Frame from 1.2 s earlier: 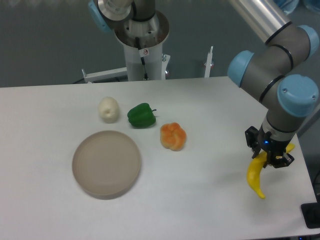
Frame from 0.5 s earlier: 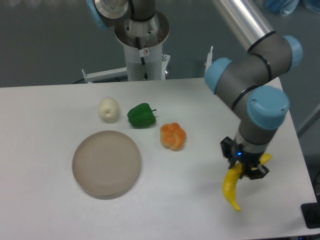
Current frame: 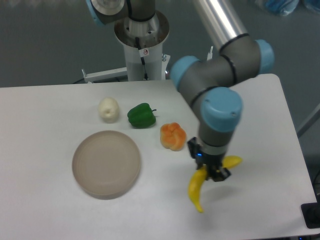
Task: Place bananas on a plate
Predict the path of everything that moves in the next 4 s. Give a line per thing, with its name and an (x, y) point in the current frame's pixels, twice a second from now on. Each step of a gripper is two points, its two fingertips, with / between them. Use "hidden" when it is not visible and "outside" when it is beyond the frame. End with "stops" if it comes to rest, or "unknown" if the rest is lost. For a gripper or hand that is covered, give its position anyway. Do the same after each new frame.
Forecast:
yellow banana: (207, 175) (159, 173) (131, 168) (108, 166) stops
gripper: (205, 175)/(198, 168) (158, 176)/(152, 168) (116, 159)/(112, 152) (109, 172)/(97, 151) (109, 173)/(96, 152) (134, 171)/(118, 151) (200, 170)/(178, 151) (239, 171)/(217, 152) (254, 172)/(232, 150)

